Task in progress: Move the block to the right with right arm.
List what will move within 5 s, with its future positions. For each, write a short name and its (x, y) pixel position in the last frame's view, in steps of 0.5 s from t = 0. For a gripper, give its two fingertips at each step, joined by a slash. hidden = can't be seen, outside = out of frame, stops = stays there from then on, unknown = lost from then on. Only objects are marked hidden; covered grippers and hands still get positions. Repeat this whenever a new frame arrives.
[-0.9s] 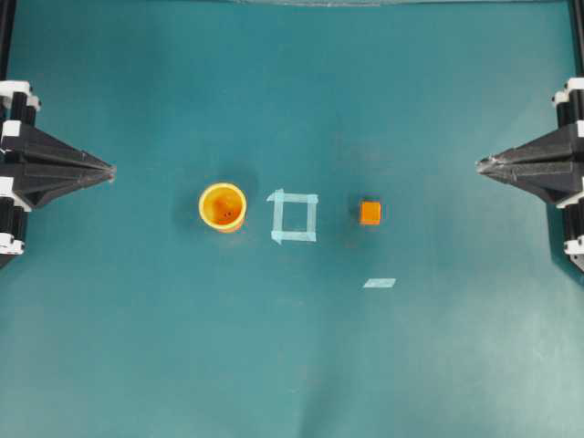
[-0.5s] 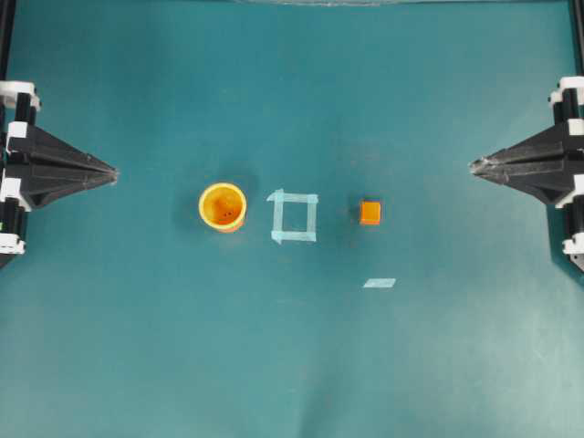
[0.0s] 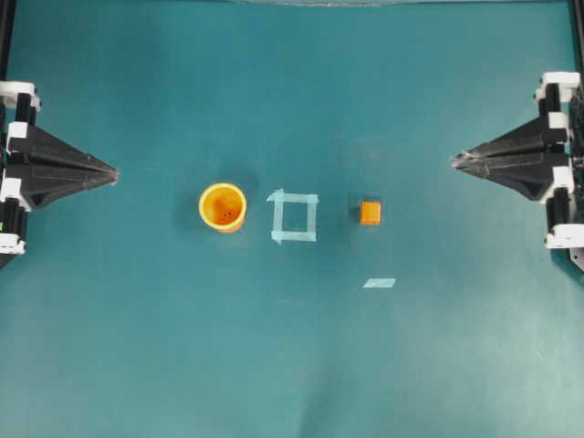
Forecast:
orange block: (370, 214) (370, 214) (370, 214) (370, 214) (370, 214) (370, 216) (391, 210) (440, 211) (488, 212) (533, 212) (570, 214)
robot's right gripper: (464, 176)/(463, 153) (437, 178)/(437, 133) (385, 213)/(390, 154) (359, 227)/(365, 172) (361, 244)/(365, 191) (362, 242)/(365, 196) (380, 232)/(383, 192) (434, 236)/(437, 193) (480, 237)/(481, 193) (528, 236)/(527, 189) (568, 237)/(565, 191)

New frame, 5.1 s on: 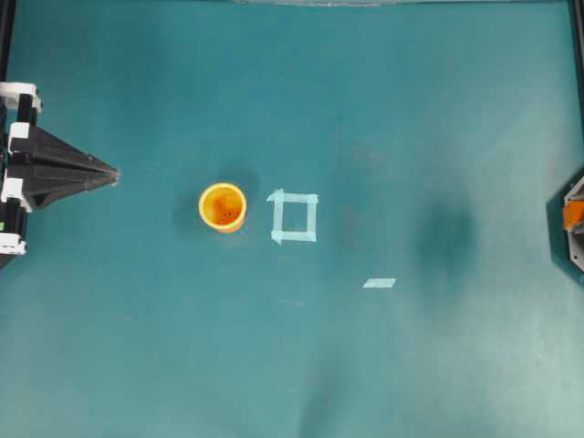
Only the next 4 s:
robot's right gripper: (576, 237)/(573, 190) (582, 236)/(579, 190) (582, 236)/(579, 190) (582, 236)/(579, 190) (582, 236)/(579, 190) outside stops

